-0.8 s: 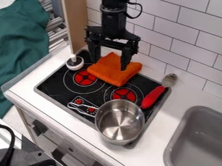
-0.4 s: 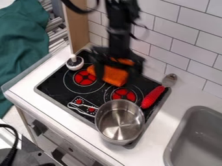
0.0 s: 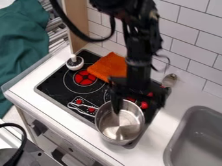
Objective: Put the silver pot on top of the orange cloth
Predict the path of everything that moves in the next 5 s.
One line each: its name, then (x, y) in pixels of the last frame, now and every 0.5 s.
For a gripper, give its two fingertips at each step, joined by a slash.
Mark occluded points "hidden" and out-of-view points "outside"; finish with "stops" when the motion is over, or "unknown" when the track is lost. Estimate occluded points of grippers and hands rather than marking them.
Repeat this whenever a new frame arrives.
silver pot: (117, 121) (117, 121) (117, 121) (115, 120) (118, 106) (126, 85) (126, 63) (116, 58) (111, 63) (112, 64) (113, 64)
black robot gripper: (116, 115)/(147, 123) (121, 124)/(149, 134) (123, 130)/(149, 139) (130, 132)/(140, 137) (135, 118)/(142, 122) (142, 94)/(148, 98) (140, 69)/(144, 72) (129, 63)/(133, 66) (123, 67)/(128, 70) (109, 63)/(128, 70) (102, 64)/(131, 72)

